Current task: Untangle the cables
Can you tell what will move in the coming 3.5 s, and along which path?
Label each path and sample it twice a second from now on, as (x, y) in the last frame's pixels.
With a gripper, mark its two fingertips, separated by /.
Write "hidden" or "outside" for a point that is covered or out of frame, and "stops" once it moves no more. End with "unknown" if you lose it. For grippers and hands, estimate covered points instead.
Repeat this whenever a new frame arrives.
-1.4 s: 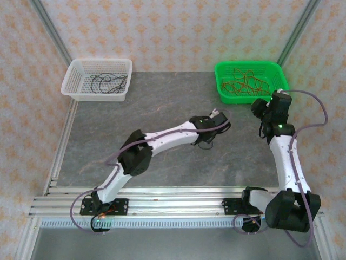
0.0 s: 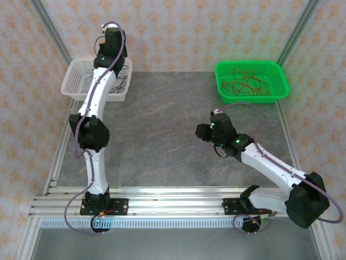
robot's left gripper: (110, 44)/(110, 44) (100, 57)/(100, 57) (106, 72)/(111, 70) (102, 70)/(114, 66) (84, 68)/(100, 62) (90, 141)/(103, 134) (93, 131)/(108, 126) (97, 120)/(116, 116)
robot's right gripper: (199, 129)/(205, 130) (192, 136)/(199, 137) (191, 134)/(198, 135) (193, 131)/(200, 133) (197, 133)/(205, 134) (228, 126)/(238, 128) (241, 126)/(250, 128) (236, 116)/(254, 120)

